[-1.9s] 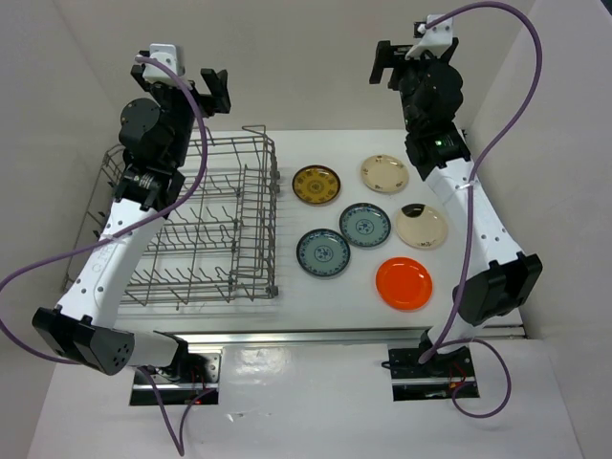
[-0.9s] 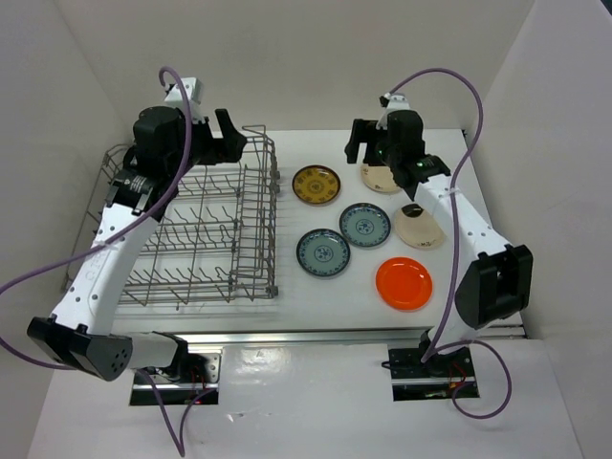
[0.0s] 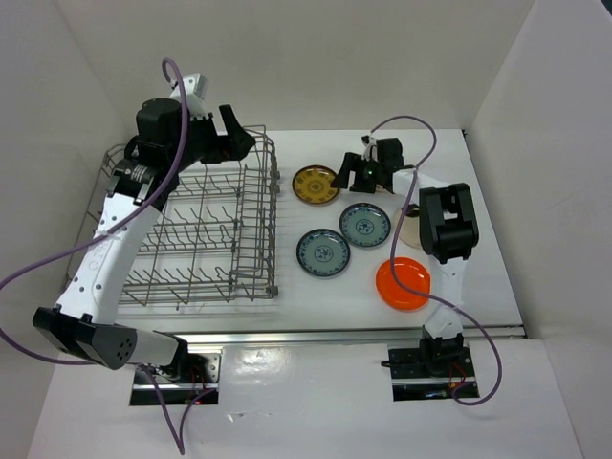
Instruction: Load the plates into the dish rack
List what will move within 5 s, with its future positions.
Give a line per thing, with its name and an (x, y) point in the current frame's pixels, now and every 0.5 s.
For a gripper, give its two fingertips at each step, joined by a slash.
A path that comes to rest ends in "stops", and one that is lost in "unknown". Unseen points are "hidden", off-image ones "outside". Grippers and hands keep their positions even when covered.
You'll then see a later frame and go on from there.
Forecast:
yellow patterned plate: (316, 185) (313, 185) (320, 184) (324, 115) (309, 116) (304, 117) (220, 78) (140, 117) (110, 171) (109, 178) (110, 187)
robot's left gripper: (223, 141)/(254, 140) (221, 144)/(251, 140) (229, 140)/(258, 135) (265, 102)/(284, 106) (282, 108)/(288, 111) (282, 117)/(282, 117) (210, 81)/(210, 81) (115, 134)/(115, 134) (83, 177)/(83, 177) (85, 182)/(85, 182) (87, 186)/(87, 186)
robot's right gripper: (331, 185)/(349, 189) (327, 182)/(334, 185) (342, 177)/(342, 177) (353, 98)/(353, 98) (330, 104)/(330, 104) (328, 101)/(329, 101) (338, 99)/(363, 96) (363, 108)/(390, 114) (362, 116)/(387, 124) (360, 121)/(384, 131) (360, 124)/(383, 135)

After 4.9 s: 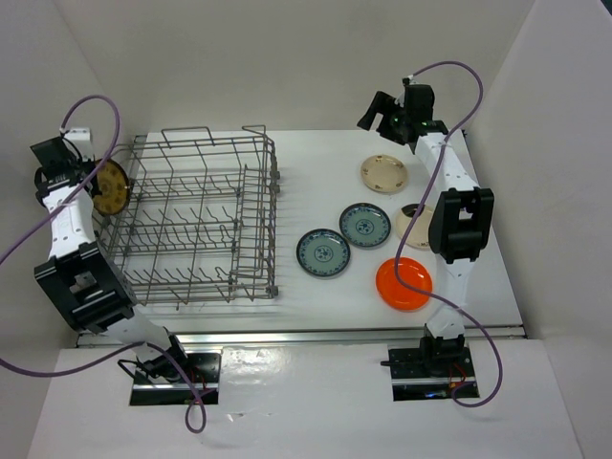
yellow patterned plate: (109, 186) (120, 194) (127, 201) stops
cream floral plate: (384, 173) (384, 173) (384, 173) (384, 173) (384, 173) (382, 173) (377, 157) (321, 112) (317, 108) (306, 108) (295, 103)
robot's left gripper: (87, 187)/(87, 187) (104, 188)/(104, 188) (110, 201)/(110, 201) (99, 196)/(129, 194) (127, 133)/(162, 135) (230, 125)/(251, 124) (274, 112)/(287, 112) (293, 116)/(306, 115) (277, 112)/(296, 112) (279, 109)/(288, 110) (273, 106)/(273, 106)
robot's right gripper: (360, 124)/(383, 134) (361, 127)/(385, 137) (366, 139)/(391, 150) (372, 143)/(397, 155) (392, 163)/(414, 175) (392, 175)/(403, 181) (398, 159)/(398, 159) (342, 105)/(342, 105) (344, 99)/(344, 99) (330, 99)/(330, 99) (315, 101)/(338, 97)

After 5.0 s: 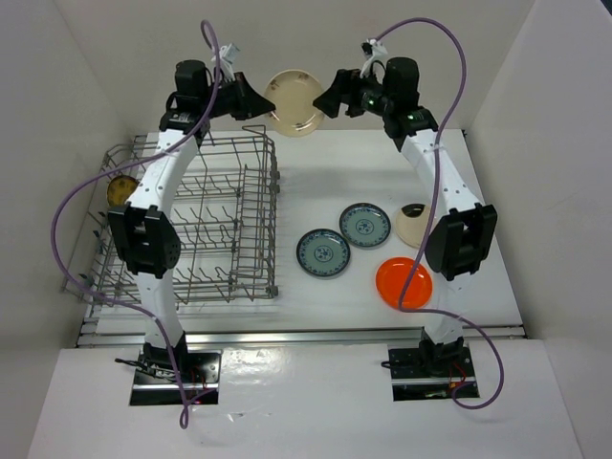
cream floral plate: (295, 103) (192, 118) (143, 153) (132, 181) (134, 191) (136, 200) (139, 202) (142, 202) stops
robot's left gripper: (273, 106)/(273, 106) (159, 103)/(159, 103) (99, 173)/(99, 173) (111, 180)/(111, 180) (102, 184)/(102, 184) (116, 200)/(116, 200) (124, 203)/(124, 203) (129, 200)/(129, 200) (118, 200)/(148, 199) (118, 133)/(155, 135) (133, 119)/(170, 121)
robot's right gripper: (315, 101)/(338, 97) (361, 105)/(389, 112) (353, 126)/(377, 135) (353, 128)/(378, 137) (353, 132)/(377, 141) (352, 142)/(376, 152) (353, 153)/(377, 163) (354, 154)/(378, 164) (354, 158)/(378, 168) (354, 188)/(376, 195) (371, 196)/(390, 202)

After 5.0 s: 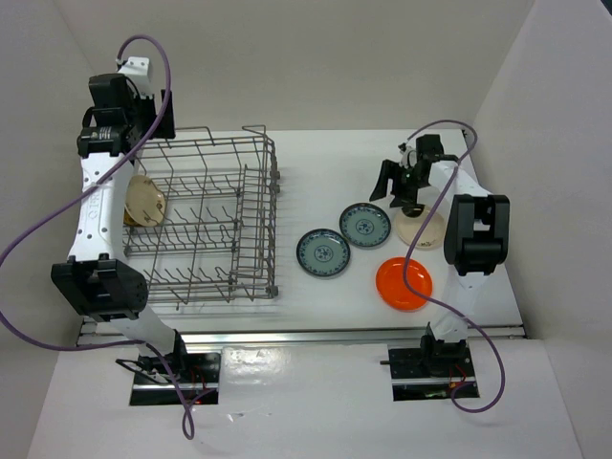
blue patterned plate: (364, 225) (364, 225) (359, 224) (355, 185) (336, 149) (319, 129) (310, 126) (305, 122) (300, 119) (205, 135) (143, 167)
robot's left gripper: (133, 121)/(170, 123) (135, 125)/(172, 126) (144, 125)/(179, 126) (202, 129)/(226, 127) (270, 121)/(281, 120) (284, 123)/(296, 126) (286, 127)/(293, 128) (291, 129)/(291, 129) (283, 124)/(283, 124) (155, 107)/(155, 107) (129, 183)/(129, 183)
robot's right gripper: (371, 199)/(390, 205) (371, 210)/(388, 215) (375, 219)/(384, 222) (374, 200)/(374, 200) (364, 140)/(364, 140) (340, 119)/(340, 119) (333, 121)/(333, 121) (329, 117)/(329, 117) (323, 124)/(343, 121) (359, 123)/(383, 132) (358, 138)/(382, 148)

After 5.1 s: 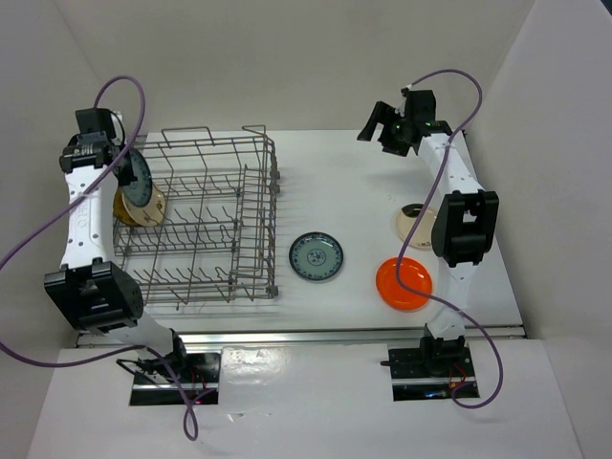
blue patterned plate: (136, 177) (142, 182) (142, 186) (143, 190) (157, 199) stops
blue patterned plate: (316, 256) (316, 256) (316, 256) (316, 256) (316, 256) (316, 256) (316, 256) (312, 257) (319, 234) (331, 126) (314, 110)
robot's left gripper: (120, 183)/(120, 183) (127, 186)/(127, 186) (127, 189)/(127, 189) (132, 195)/(132, 195) (147, 203)/(147, 203) (139, 202)/(166, 202) (131, 151)/(167, 151) (137, 149)/(172, 148) (152, 143)/(185, 141) (231, 93)/(251, 93) (287, 111)/(303, 113)
robot's right gripper: (358, 138)/(382, 149) (358, 141)/(382, 152) (359, 143)/(383, 155) (359, 143)/(382, 155) (343, 171)/(364, 177) (325, 200)/(342, 200) (326, 236)/(341, 237) (328, 245)/(333, 245) (337, 230)/(337, 230) (365, 111)/(365, 111) (338, 105)/(338, 105)

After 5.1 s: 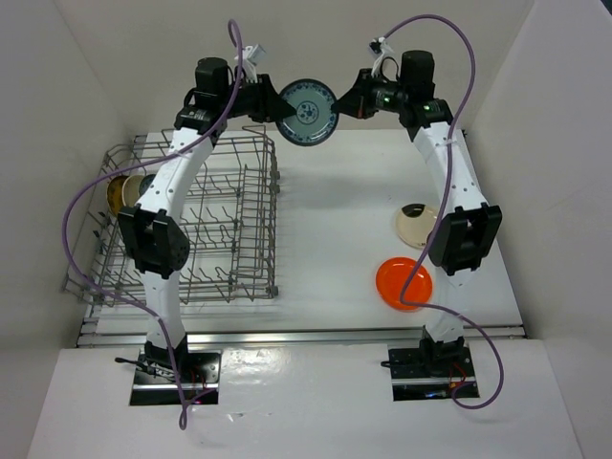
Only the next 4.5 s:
blue patterned plate: (307, 112) (265, 111) (162, 139) (152, 186) (162, 201) (170, 199) stops
cream plate with black patch: (422, 227) (422, 227) (422, 227) (422, 227) (422, 227) (422, 227) (422, 227) (422, 227) (419, 225) (408, 185)
robot's left gripper: (290, 110)/(295, 111) (228, 97)/(228, 97) (146, 148)/(146, 148) (137, 183)/(137, 183) (151, 198)/(151, 198) (161, 195)/(161, 195) (156, 178)/(184, 181) (156, 121)/(191, 124) (197, 119)/(223, 120) (249, 122)/(266, 120)
robot's right gripper: (332, 107)/(332, 107) (335, 119)/(357, 117) (371, 121)/(397, 132) (394, 150)/(417, 167) (409, 173)/(431, 192) (422, 195)/(444, 217) (430, 206)/(450, 229) (428, 232)/(447, 254) (429, 238)/(435, 245) (427, 217)/(427, 217)

